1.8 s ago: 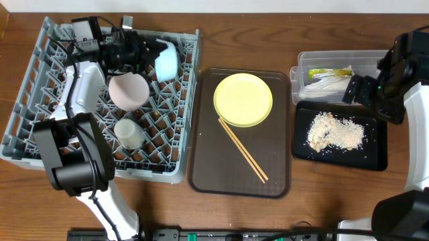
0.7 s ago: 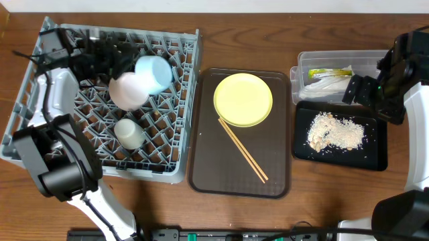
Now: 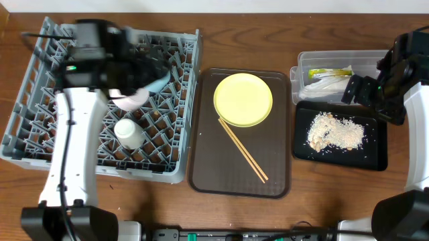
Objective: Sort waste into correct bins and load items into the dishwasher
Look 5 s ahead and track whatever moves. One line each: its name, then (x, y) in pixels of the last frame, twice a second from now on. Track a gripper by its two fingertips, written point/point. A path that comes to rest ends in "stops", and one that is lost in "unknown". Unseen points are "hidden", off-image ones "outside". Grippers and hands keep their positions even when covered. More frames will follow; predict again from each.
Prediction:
wooden chopstick: (241, 151) (241, 151) (241, 151) (241, 151) (237, 155) (234, 157) (237, 153) (237, 151) (235, 153) (226, 146) (222, 143)
wooden chopstick: (244, 149) (244, 149) (244, 149) (244, 149) (240, 153) (237, 154) (240, 150) (241, 149) (237, 151) (228, 144) (225, 142)
robot's left gripper: (149, 79)/(174, 69) (193, 95)/(223, 97) (212, 140)/(239, 137) (218, 151)/(243, 148) (215, 155)/(241, 152) (220, 153)/(237, 150) (231, 146)/(239, 144) (228, 142)/(238, 140) (230, 142)/(235, 141) (218, 123)/(223, 124) (208, 134)/(218, 135)

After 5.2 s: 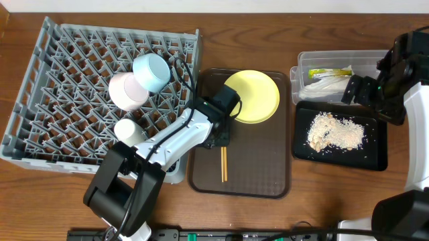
wooden chopstick: (222, 143) (222, 143) (219, 143) (218, 143) (218, 143) (217, 143) (217, 143) (215, 143) (213, 144) (212, 144) (205, 118)
robot's left gripper: (204, 139)/(218, 140) (210, 145)/(224, 146) (211, 148)/(224, 149) (209, 148)/(224, 148) (205, 144)/(220, 145) (205, 144)/(220, 145) (203, 143)/(218, 144) (200, 145)/(215, 146) (204, 145)/(214, 145) (211, 145)/(212, 145) (203, 114)/(204, 115)

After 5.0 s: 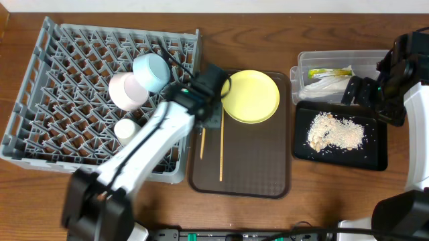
wooden chopstick: (205, 118) (169, 94) (178, 102) (184, 107) stops
wooden chopstick: (222, 143) (222, 143) (222, 143) (222, 143) (222, 143) (221, 143) (217, 136) (202, 105) (190, 102) (180, 106) (176, 108)
robot's left gripper: (203, 114)/(204, 115) (168, 93)/(170, 94) (163, 98)/(179, 99) (205, 127)/(223, 129) (211, 143)/(229, 146) (214, 147)/(224, 148) (218, 147)/(219, 147) (202, 111)/(204, 111) (169, 97)/(177, 98) (178, 84)/(201, 86) (231, 98)/(248, 113)

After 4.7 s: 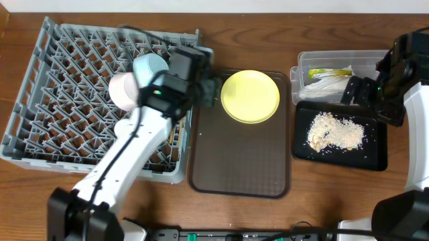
yellow plate: (250, 96) (249, 98) (245, 105) (237, 113) (226, 100) (196, 54) (190, 68) (185, 78) stops
robot's left gripper: (199, 82)/(222, 90) (240, 105)/(255, 121) (242, 131)/(250, 141) (249, 139)/(250, 140) (251, 115)/(252, 116) (209, 68)/(210, 69) (201, 66)/(202, 66) (156, 69)/(179, 65) (123, 116)/(154, 111) (119, 134)/(152, 130) (112, 148)/(149, 149)
robot's right gripper: (343, 101)/(377, 117) (343, 101)/(377, 117) (343, 101)/(377, 117) (343, 101)/(377, 117) (343, 101)/(377, 117) (343, 101)/(377, 117) (342, 101)/(377, 117) (342, 100)/(377, 116) (321, 71)/(354, 79) (322, 93)/(356, 99) (335, 129)/(377, 134)

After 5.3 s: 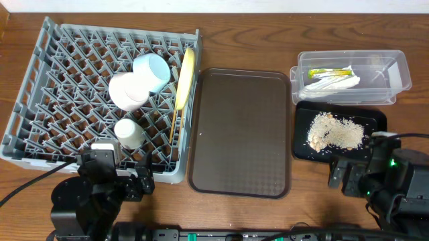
robot's left gripper: (112, 151)/(149, 153) (114, 158)/(150, 160) (114, 158)/(151, 160) (114, 158)/(151, 160) (114, 158)/(151, 160) (114, 158)/(151, 160) (117, 154)/(151, 155) (115, 132)/(149, 132) (116, 137)/(149, 136) stops
robot's right gripper: (331, 156)/(372, 162) (333, 147)/(374, 153) (330, 126)/(373, 124) (317, 137)/(354, 136) stops

